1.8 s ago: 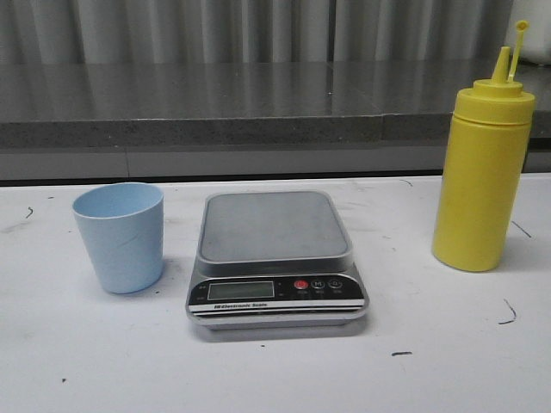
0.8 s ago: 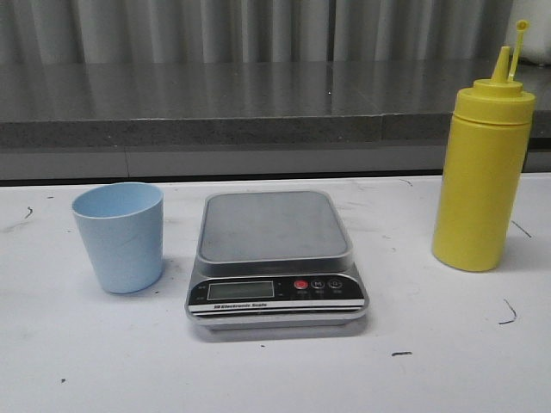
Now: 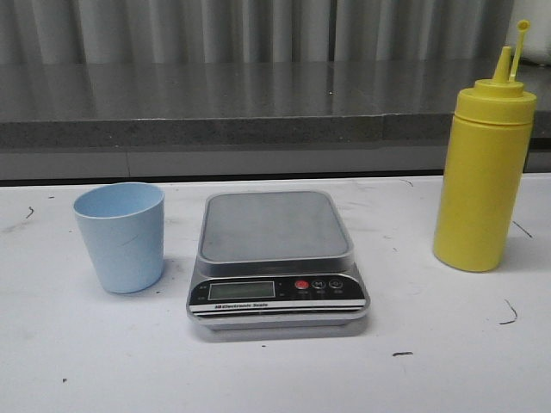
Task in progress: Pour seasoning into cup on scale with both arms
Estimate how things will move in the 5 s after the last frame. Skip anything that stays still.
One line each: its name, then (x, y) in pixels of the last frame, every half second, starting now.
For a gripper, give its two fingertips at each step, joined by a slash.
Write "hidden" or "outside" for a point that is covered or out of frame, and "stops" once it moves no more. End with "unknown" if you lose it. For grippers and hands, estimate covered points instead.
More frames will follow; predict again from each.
light blue cup: (121, 237) (121, 237) (121, 237) (121, 237) (123, 225) (130, 196) (156, 154) (229, 165) (271, 184) stops
robot's left gripper: outside outside outside (109, 142)/(177, 150) (144, 221)/(205, 238) (163, 232)/(166, 233) (188, 143)/(190, 144) (307, 178)/(309, 179) (291, 168)/(323, 180) (293, 92)/(297, 93) (75, 105)/(75, 105)

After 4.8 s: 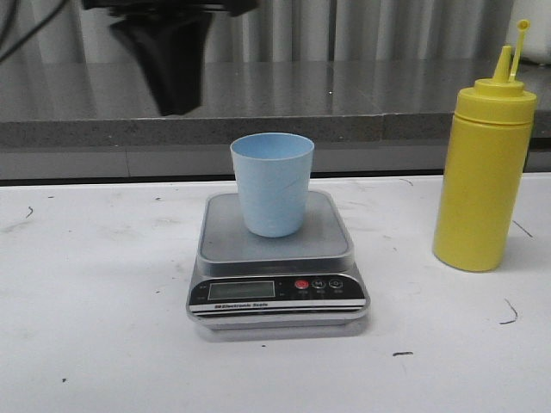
yellow squeeze bottle: (482, 169) (482, 169) (482, 169) (482, 169) (482, 169) (482, 169) (482, 169) (481, 163) (482, 157) (479, 103) (447, 85)
robot's left gripper: (184, 113)/(185, 113) outside outside stops
robot's right gripper: outside outside outside outside (511, 124)/outside (455, 212)/(524, 207) (431, 211)/(496, 210) (421, 212)/(483, 212) (427, 211)/(476, 211) (432, 152)/(483, 137) (439, 152)/(475, 109)

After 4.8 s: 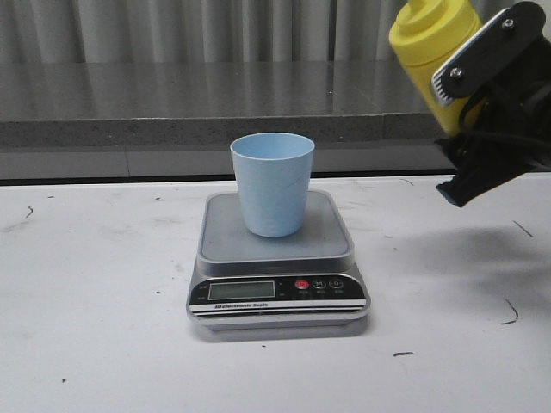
yellow squeeze bottle: (462, 79) (424, 94) (407, 101) (456, 65) (478, 60) (462, 88) (462, 130) (455, 156) (458, 164) (464, 166) (468, 168)
robot's right gripper: (441, 142)/(484, 104) (421, 142)/(445, 95) (414, 137)/(426, 88) (431, 101)/(477, 71) (430, 116)/(482, 118) (409, 145)/(460, 150) (409, 179)/(459, 174) (407, 217)/(456, 213) (406, 219)/(455, 213) (410, 224)/(467, 216) (422, 237)/(481, 230)

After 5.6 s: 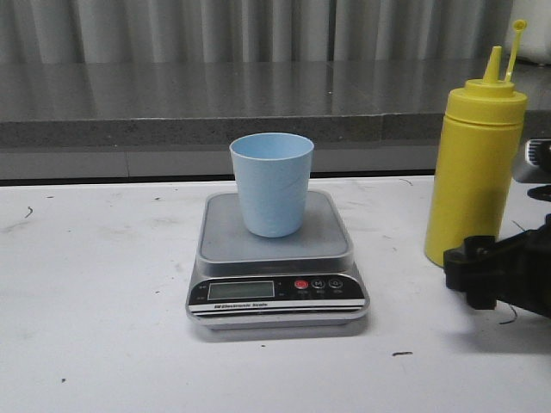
robot's right gripper: (450, 268)/(513, 268) (527, 241)/(527, 241) (545, 158)/(545, 158) outside outside stops

